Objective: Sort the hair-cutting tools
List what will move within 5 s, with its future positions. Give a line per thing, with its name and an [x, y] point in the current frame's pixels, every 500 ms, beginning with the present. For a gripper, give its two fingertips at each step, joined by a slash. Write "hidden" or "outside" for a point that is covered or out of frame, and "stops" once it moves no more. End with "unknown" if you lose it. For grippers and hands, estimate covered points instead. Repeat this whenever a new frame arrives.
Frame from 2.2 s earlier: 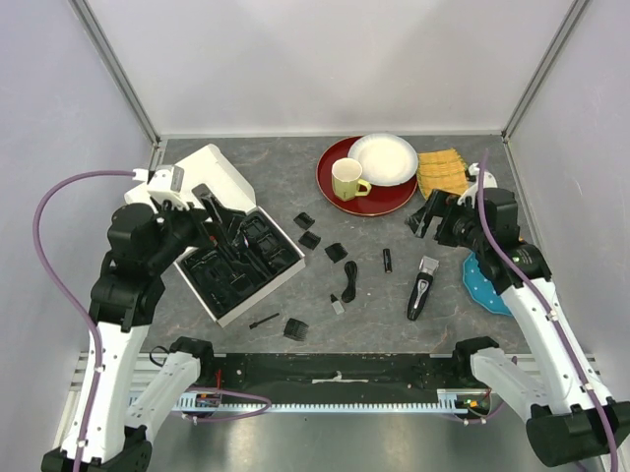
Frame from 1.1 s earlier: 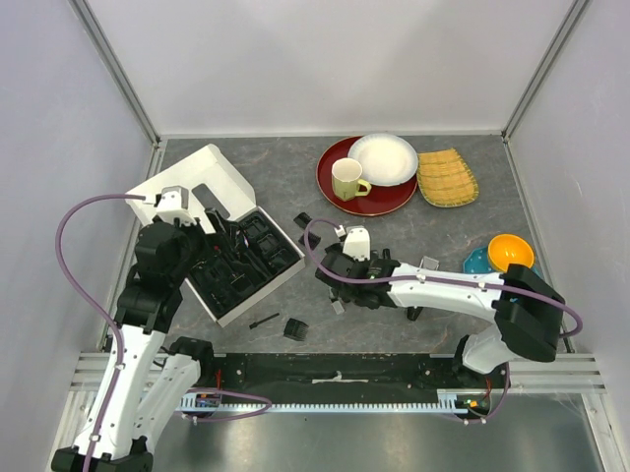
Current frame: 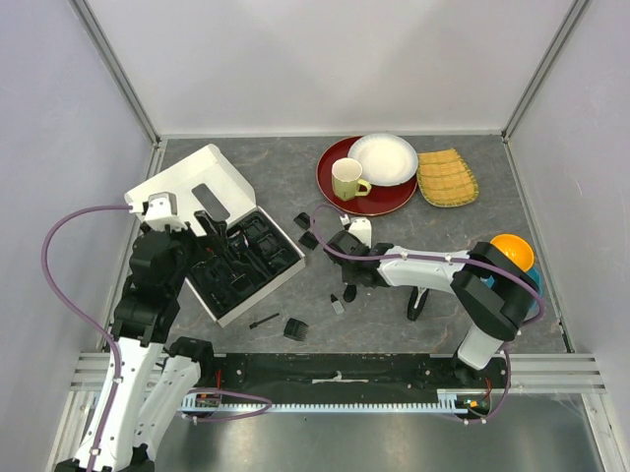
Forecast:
coiled black cable: [349, 281] hidden hidden hidden hidden hidden [210, 274] stops
robot's left gripper: [189, 227]/[223, 220] [172, 238]/[206, 223] [144, 222]/[173, 197] [149, 221]/[176, 195] [149, 222]/[174, 195] [156, 221]/[180, 195] [171, 218]/[195, 196] [192, 230]/[214, 213] stops
robot's right gripper: [353, 274]/[353, 274] [306, 233]/[307, 232] [232, 236]/[232, 236] [208, 253]/[209, 252] [204, 256]/[205, 254] [200, 269]/[207, 251] [214, 253]/[232, 230] [299, 278]/[322, 264] [322, 286]/[343, 276] [334, 299]/[348, 293] [332, 300]/[357, 292]

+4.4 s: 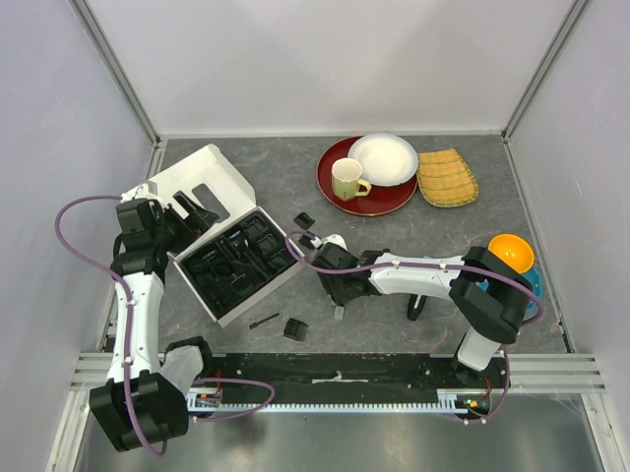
robot's left gripper: [195, 234]/[216, 216] [195, 234]/[215, 216] [195, 234]/[215, 216] [195, 234]/[215, 216] [196, 236]/[216, 218] [195, 236]/[215, 218] [190, 239]/[210, 220] [185, 242]/[206, 222] stops
robot's right gripper: [334, 299]/[348, 292] [331, 300]/[355, 291] [335, 310]/[356, 307] [336, 307]/[339, 306] [290, 284]/[294, 283] [233, 292]/[236, 290] [213, 302]/[216, 299] [210, 303]/[212, 300] [210, 299]/[216, 293] [211, 298]/[217, 293] [215, 294]/[215, 294]

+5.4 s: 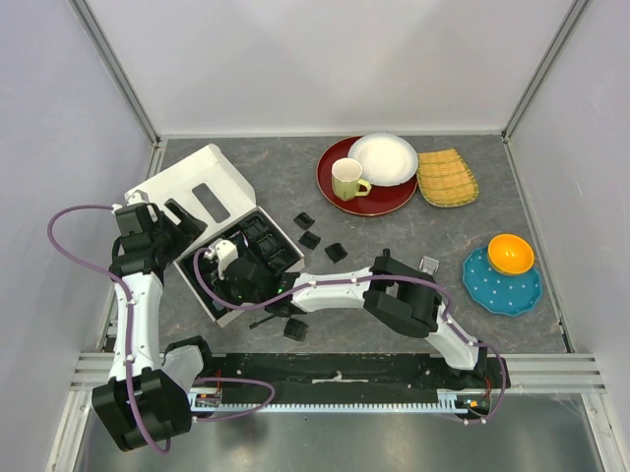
robot's right gripper: [215, 294]/[215, 294] [216, 295]/[216, 295] [215, 296]/[218, 293] [219, 286]/[236, 269] [286, 322]/[302, 294] [293, 338]/[303, 308] [291, 336]/[300, 311] [292, 327]/[298, 312] [262, 282]/[273, 269] [236, 269]/[248, 257] [238, 269]/[250, 258]

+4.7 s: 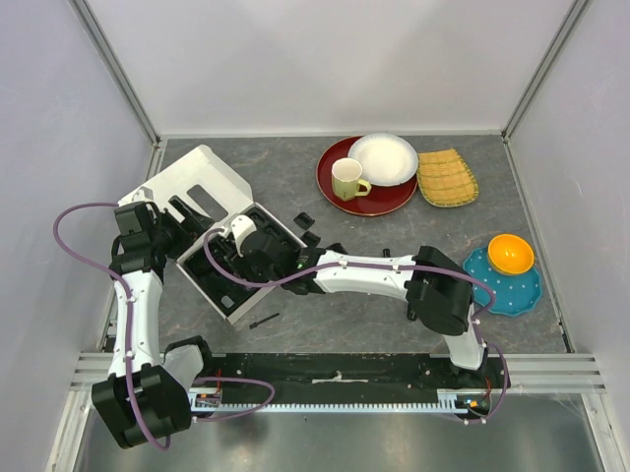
robot's right gripper: [239, 271]/[251, 259] [240, 274]/[252, 263] [241, 274]/[253, 263] [240, 279]/[252, 267] [238, 283]/[257, 265] [245, 276]/[254, 268] [243, 278]/[249, 272] [241, 281]/[251, 271] [239, 274]/[253, 255] [247, 279]/[248, 278] [245, 281]/[245, 281]

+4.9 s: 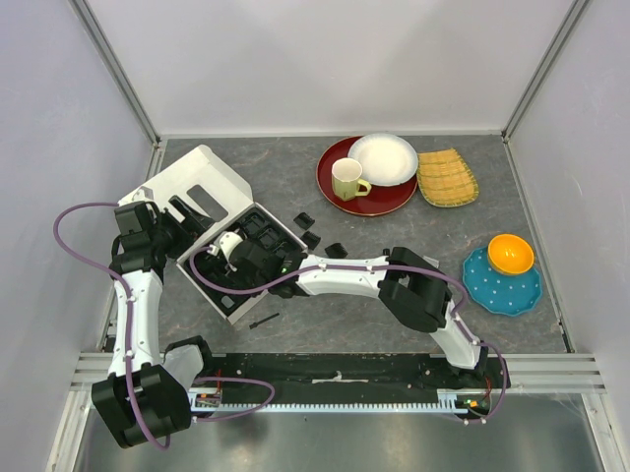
robot's right gripper: [245, 281]/[246, 281] [242, 280]/[243, 278] [237, 276]/[243, 270] [254, 300]/[264, 278] [267, 334]/[271, 310] [260, 329]/[263, 307] [262, 322]/[264, 312] [268, 317]/[268, 317] [276, 319]/[276, 319] [269, 313]/[269, 313] [243, 293]/[243, 293]

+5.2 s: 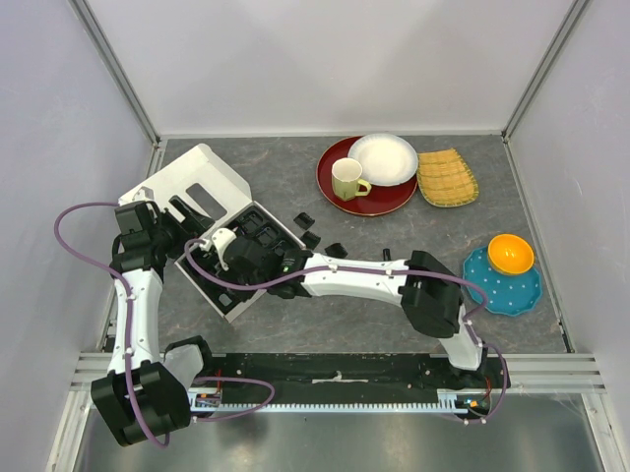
robot's right gripper: [231, 286]/[231, 286] [230, 279]/[230, 279] [225, 274]/[225, 274] [226, 275]/[226, 275] [230, 280]/[230, 280] stops

